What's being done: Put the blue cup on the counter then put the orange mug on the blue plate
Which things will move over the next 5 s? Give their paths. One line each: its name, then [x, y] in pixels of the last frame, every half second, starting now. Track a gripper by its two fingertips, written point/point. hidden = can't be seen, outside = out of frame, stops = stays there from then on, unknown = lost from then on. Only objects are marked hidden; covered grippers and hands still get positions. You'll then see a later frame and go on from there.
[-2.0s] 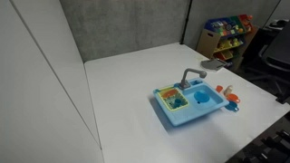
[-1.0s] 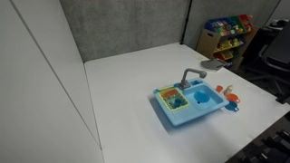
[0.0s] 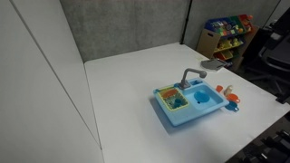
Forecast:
gripper: outside/[269, 49] [260, 49]/[240, 53] [239, 56]/[221, 62] [233, 57]/[216, 63] [232, 60]/[215, 65] [218, 66]/[202, 72] [200, 72]/[186, 78] [194, 78]/[179, 84] [190, 81]/[176, 87] [189, 81]/[176, 87] [190, 86]/[177, 91]

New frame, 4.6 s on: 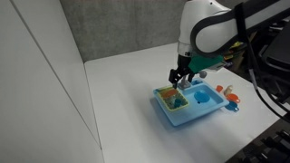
gripper: [190, 81]/[176, 87] [190, 87]/[177, 93] [187, 93]/[174, 99] [185, 95]/[172, 100] [185, 97]/[171, 101] [184, 98]/[170, 101] [183, 99]/[169, 102] [183, 99]/[170, 101] [184, 99]/[171, 102] [184, 100]/[171, 103] [181, 103]/[174, 104]

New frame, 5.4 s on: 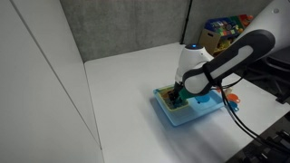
blue cup: [178, 102] [177, 98] [181, 99] [189, 101] [194, 105] [195, 106] [194, 106] [193, 107] [192, 109] stops
gripper: [180, 102]/[174, 103] [180, 98]/[174, 100] [185, 97]/[179, 99] [192, 99]/[186, 101] [198, 102]/[193, 105] [198, 104]/[193, 107] [196, 104]/[192, 107] [196, 105]/[191, 108] [195, 106]/[191, 109] [197, 104]/[189, 110] [199, 102]/[188, 109]

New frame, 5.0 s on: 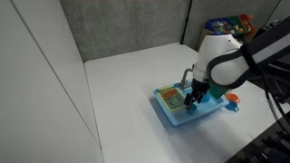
gripper: [199, 102]/[188, 109] [203, 96]/[192, 102] [211, 89]/[198, 94] [223, 87]/[209, 90] [236, 86]/[220, 88] [240, 82]/[224, 83] [239, 82]/[223, 82] [240, 79]/[224, 80] [242, 73]/[226, 72] [244, 71]/[228, 69] [244, 77]/[228, 74]

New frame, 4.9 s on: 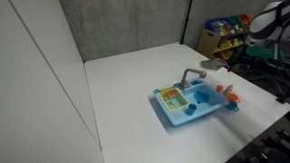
gripper: [245, 75]/[229, 72] [239, 81]/[224, 78] [237, 83]/[223, 80] [238, 84]/[224, 81] [244, 88]/[228, 85] [246, 92]/[230, 89] [245, 96]/[230, 94] [241, 96]/[227, 94] stops

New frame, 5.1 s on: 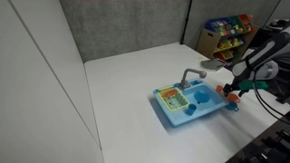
orange mug: [233, 98] [233, 98] [236, 97] [243, 91] [249, 85] [251, 85] [249, 84] [244, 82] [238, 80] [230, 83] [225, 88]
gripper: [239, 97]/[226, 97] [236, 98]/[227, 98] [240, 97]/[231, 97] [247, 92]/[238, 92] [253, 85]/[244, 85] [254, 85]/[245, 84] [254, 85]/[244, 84] [249, 82]/[240, 81] [242, 79]/[233, 80] [233, 82]/[224, 83] [227, 87]/[219, 88]

